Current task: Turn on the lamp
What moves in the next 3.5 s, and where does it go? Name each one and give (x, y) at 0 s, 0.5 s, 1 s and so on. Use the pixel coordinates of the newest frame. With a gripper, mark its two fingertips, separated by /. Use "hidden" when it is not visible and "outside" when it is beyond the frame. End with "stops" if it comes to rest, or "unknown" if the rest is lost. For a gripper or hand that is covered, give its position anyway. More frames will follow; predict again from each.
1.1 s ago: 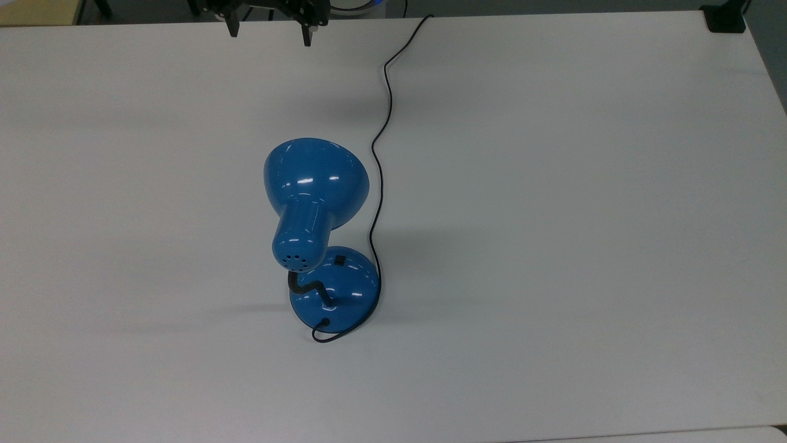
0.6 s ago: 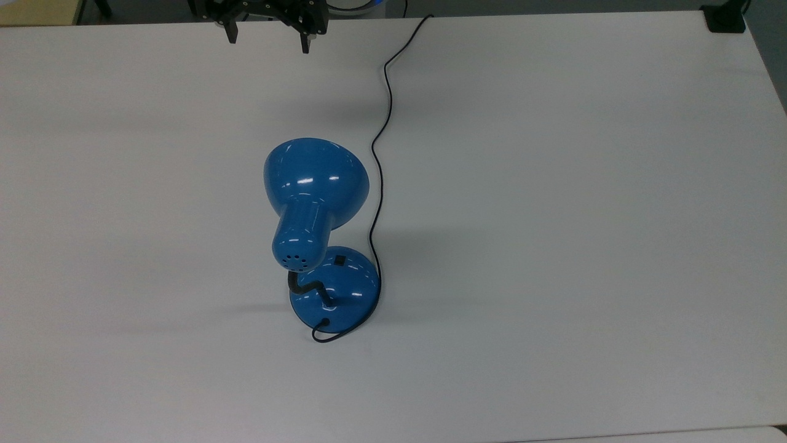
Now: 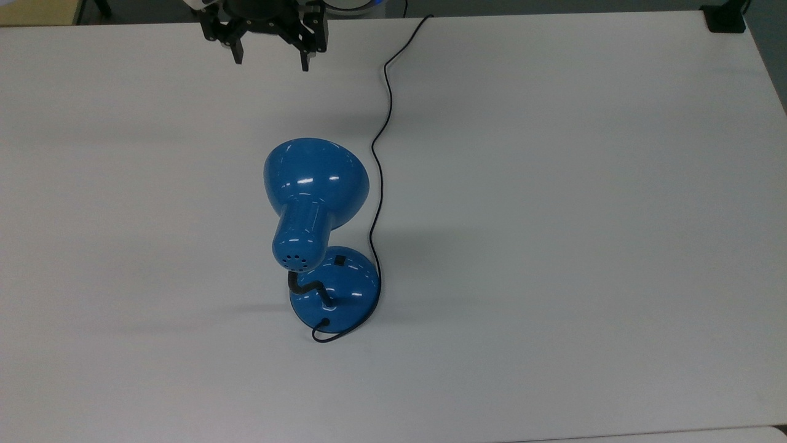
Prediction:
gripper: (245, 60)/(303, 67) (287, 128)/(296, 128) (324, 201)/(325, 201) (347, 251)/(347, 251) (351, 262)/(351, 262) (346, 264)/(346, 264) (345, 267)/(346, 267) (340, 274)/(341, 274)

